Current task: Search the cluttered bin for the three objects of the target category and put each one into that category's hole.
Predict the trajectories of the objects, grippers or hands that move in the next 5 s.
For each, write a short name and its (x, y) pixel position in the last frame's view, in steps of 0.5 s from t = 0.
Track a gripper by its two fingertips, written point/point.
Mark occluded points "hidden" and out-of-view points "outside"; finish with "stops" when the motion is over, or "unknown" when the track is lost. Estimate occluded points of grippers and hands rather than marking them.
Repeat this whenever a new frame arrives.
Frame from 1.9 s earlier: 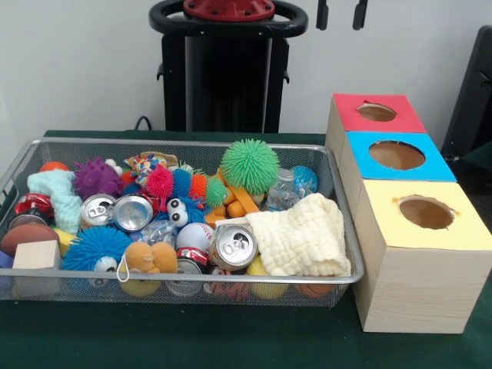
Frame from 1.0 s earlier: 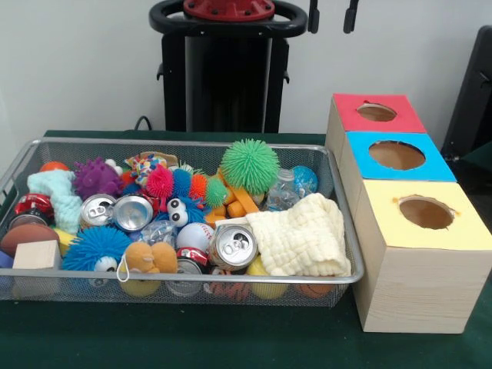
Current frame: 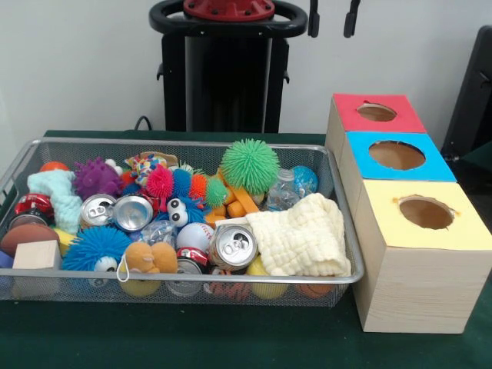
gripper: (339, 35)/(314, 35) (335, 45)/(310, 46) (328, 65)/(303, 65) (331, 83)/(305, 84) (341, 88)/(316, 89) (342, 89)/(316, 92) (339, 91)/(313, 94) (340, 93)/(315, 96) (334, 103)/(309, 106) (323, 112)/(297, 115) (322, 134)/(295, 137)

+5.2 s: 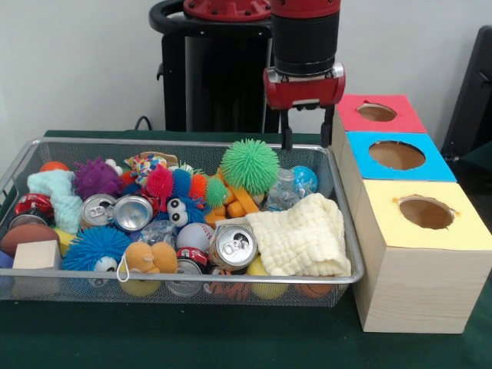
gripper: (317, 145)/(290, 148) (282, 172)/(251, 174) (276, 185)/(244, 187) (296, 192)/(266, 194) (292, 188)/(263, 190) (263, 188)/(234, 190) (292, 178)/(267, 181) (304, 165)/(281, 168) (298, 159)/(275, 161) (289, 159)/(265, 161) (294, 156)/(271, 158)

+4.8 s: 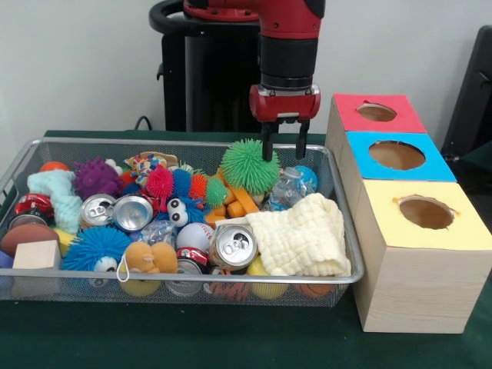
crushed clear plastic bottle with blue label: (285, 191) (285, 191) (285, 191) (284, 194) (281, 197) (280, 199) (279, 199) (272, 196) (272, 196) (275, 196) (277, 195)
gripper: (293, 157)/(269, 159) (294, 156)/(271, 158) (281, 162)/(257, 164) (282, 174)/(257, 175) (293, 185)/(268, 186) (283, 189)/(283, 189) (280, 190)/(280, 190) (263, 191)/(263, 191) (260, 191)/(258, 191) (280, 190)/(254, 191) (285, 196)/(259, 196)

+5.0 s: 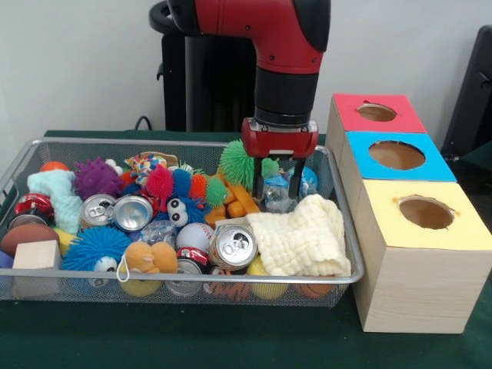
gripper: (285, 195)/(259, 196) (281, 199)/(266, 200) (274, 199)/(274, 199) (276, 199)/(252, 199) (275, 199)/(249, 199) (279, 195)/(254, 196) (285, 196)/(260, 196) (271, 199)/(245, 199) (271, 204)/(246, 204) (277, 206)/(252, 206) (284, 197)/(260, 196)

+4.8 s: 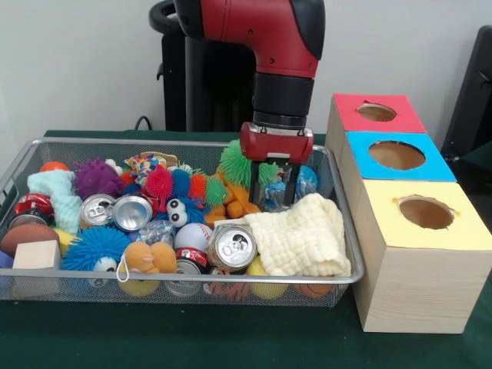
crushed clear plastic bottle with blue label: (277, 196) (278, 194) (280, 195) (279, 194) (274, 188) (266, 165) (248, 142) (258, 140) (278, 145) (274, 143) (264, 138)
large green spiky ball: (248, 165) (245, 162) (249, 163) (248, 163) (245, 160) (234, 149) (229, 155) stops
gripper: (281, 202)/(256, 202) (289, 190)/(266, 190) (290, 184)/(284, 184) (287, 183)/(286, 183) (283, 174)/(283, 174) (270, 148)/(269, 148) (256, 127)/(255, 127) (262, 122)/(262, 122) (284, 129)/(284, 129) (297, 137)/(297, 137) (274, 122)/(273, 122)

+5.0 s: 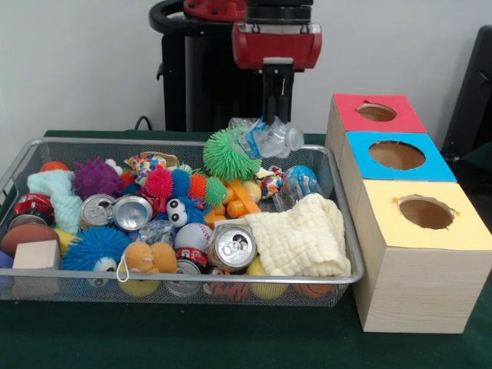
crushed clear plastic bottle with blue label: (264, 138) (267, 115) (298, 103) (318, 98) (365, 81) (399, 70) (394, 78) (390, 98) (396, 110) (400, 120) (390, 135)
gripper: (274, 122)/(273, 122) (269, 97)/(268, 97) (309, 85)/(309, 85) (325, 82)/(325, 82) (378, 63)/(378, 63) (409, 52)/(409, 52) (399, 63)/(399, 63) (401, 79)/(400, 79) (410, 105)/(410, 105) (413, 115)/(413, 115) (405, 130)/(405, 130)

